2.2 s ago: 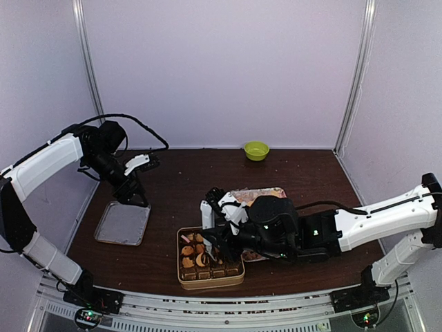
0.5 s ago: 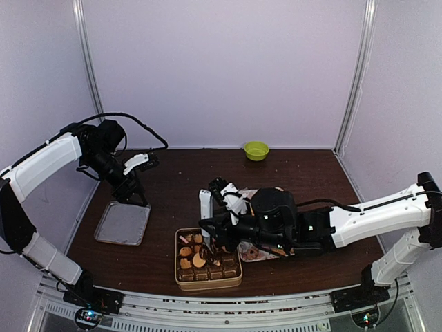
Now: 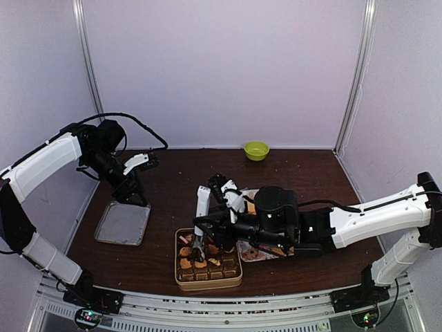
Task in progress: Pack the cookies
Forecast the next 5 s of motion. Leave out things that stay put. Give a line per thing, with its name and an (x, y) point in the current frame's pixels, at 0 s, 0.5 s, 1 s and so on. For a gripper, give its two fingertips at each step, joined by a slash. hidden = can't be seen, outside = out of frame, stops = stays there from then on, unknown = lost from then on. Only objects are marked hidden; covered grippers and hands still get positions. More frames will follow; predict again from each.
white-handled serving tongs: (200, 223) (240, 202) (264, 188) (258, 187) (258, 190) (261, 195) (262, 198) (258, 199) (246, 214) (234, 229) (234, 230)
swirl butter cookie: hidden hidden (255, 217) (256, 217) (256, 216) (255, 216) (253, 216) (249, 219) (236, 236) (226, 250) (226, 252)
robot's right gripper: (194, 221)/(201, 214) (239, 191)/(248, 186) (262, 183)/(274, 180) (252, 183)/(263, 180) (259, 186)/(270, 184) (257, 194)/(268, 190) (260, 196)/(271, 193) (258, 196)/(267, 193) (239, 213)/(248, 206) (230, 226)/(238, 219) (228, 229)/(239, 220)

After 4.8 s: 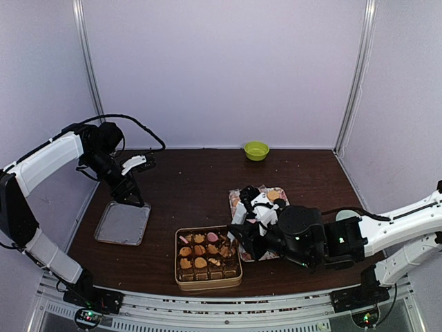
white-handled serving tongs: (234, 229) (234, 231) (234, 230) (235, 227) (236, 223) (238, 219) (235, 226) (233, 231) (241, 206) (250, 174) (240, 177)
swirl butter cookie: (226, 251) (227, 254) (228, 257) stops
robot's right gripper: (229, 227)/(238, 220) (228, 229)/(239, 220) (229, 227)/(237, 221) (228, 231)/(234, 225) (228, 228)/(233, 223) (233, 219)/(238, 213) (227, 230)/(231, 224) (229, 229)/(234, 224) (231, 216)/(238, 211) (246, 170)/(255, 167) (235, 170)/(244, 167)

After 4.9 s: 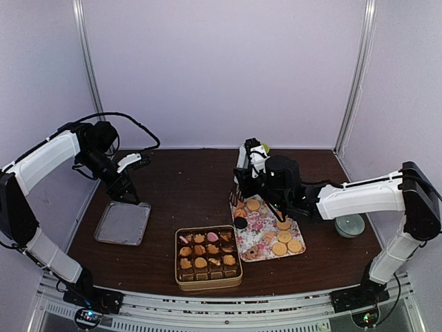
white-handled serving tongs: (240, 176) (243, 182) (247, 189) (248, 181) (202, 221) (183, 243) (182, 245) (184, 240) (187, 236) (210, 224) (255, 201)
swirl butter cookie: (240, 213) (241, 211) (242, 209) (241, 204) (199, 246) (189, 268) (188, 273) stops
robot's left gripper: (135, 193)/(139, 203) (135, 193)/(139, 203) (136, 193)/(139, 203) (136, 193)/(139, 203) (136, 195)/(139, 205) (135, 196)/(138, 205) (134, 196)/(137, 206) (134, 196)/(137, 206) (134, 196)/(137, 206) (135, 198)/(137, 207) (161, 211)/(162, 219)
robot's right gripper: (235, 169)/(245, 166) (235, 175)/(246, 172) (243, 185)/(254, 182) (246, 174)/(256, 171) (193, 221)/(201, 213) (175, 243)/(183, 232) (174, 245)/(182, 233) (175, 236)/(182, 228) (177, 242)/(183, 234) (219, 190)/(227, 185) (275, 179)/(284, 176)

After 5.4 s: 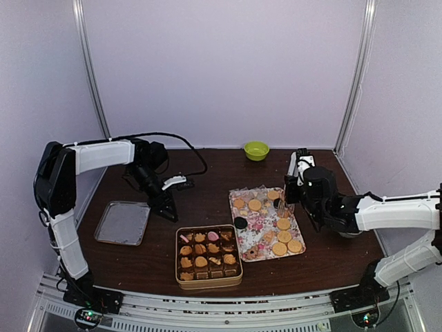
white-handled serving tongs: (289, 185) (289, 185) (285, 186) (276, 183) (258, 186) (209, 225) (196, 239) (195, 239) (195, 234) (196, 234) (198, 232)
flower-shaped cookie: (283, 214) (283, 214) (283, 214) (273, 211) (254, 216) (213, 256) (203, 269) (201, 273) stops
robot's left gripper: (176, 214)/(177, 221) (182, 220)/(183, 227) (183, 221)/(184, 226) (185, 222)/(185, 229) (184, 221)/(185, 228) (184, 221)/(185, 228) (183, 221)/(184, 228) (183, 220)/(184, 229) (181, 218)/(182, 226) (178, 216)/(179, 224) (173, 213)/(175, 221)
robot's right gripper: (286, 177)/(296, 176) (287, 177)/(298, 176) (283, 180)/(294, 179) (283, 181)/(292, 180) (255, 179)/(265, 175) (200, 222)/(208, 214) (188, 237)/(195, 228) (186, 238)/(195, 226) (188, 233)/(195, 224) (188, 235)/(194, 227) (190, 240)/(195, 232)

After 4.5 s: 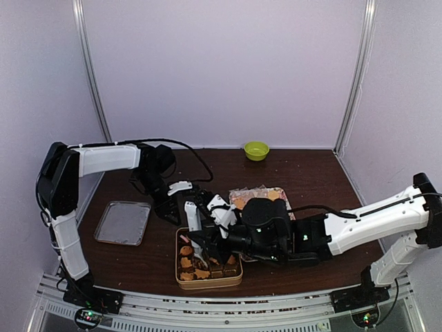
white-handled serving tongs: (195, 234) (198, 232) (199, 231) (196, 234) (199, 234) (198, 236) (224, 208) (264, 189) (279, 193) (278, 195) (276, 190)
robot's left gripper: (178, 216)/(180, 224) (174, 213)/(175, 221) (170, 212)/(171, 220) (169, 212)/(170, 220) (169, 212)/(170, 220) (168, 212)/(169, 219) (164, 209)/(166, 217) (162, 203)/(164, 211) stops
robot's right gripper: (188, 235)/(195, 227) (189, 240)/(195, 232) (192, 232)/(198, 224) (189, 236)/(194, 229) (192, 235)/(197, 229) (190, 239)/(194, 234) (204, 218)/(210, 211) (269, 186)/(278, 182) (275, 185)/(286, 182) (275, 191)/(286, 188) (277, 186)/(287, 183)

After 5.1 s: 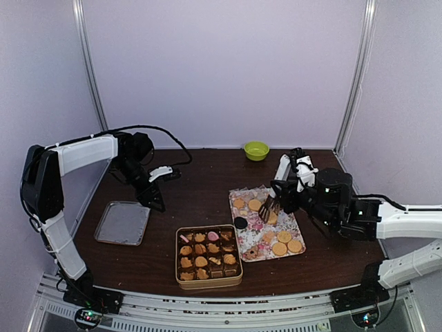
white-handled serving tongs: (276, 188) (219, 231) (216, 235) (213, 238) (214, 237) (218, 233) (222, 227) (223, 231) (221, 233) (215, 235) (210, 238)
large round biscuit: (270, 217) (222, 261) (220, 265) (218, 270) (218, 270) (220, 268) (220, 268) (220, 268) (217, 269) stops
robot's right gripper: (271, 183)/(280, 179) (212, 226)/(220, 218) (204, 237)/(213, 227) (204, 239)/(213, 228) (205, 238)/(212, 229) (214, 229)/(219, 223) (215, 226)/(223, 217) (218, 225)/(226, 218) (217, 228)/(222, 223) (212, 234)/(217, 228) (203, 239)/(208, 232)

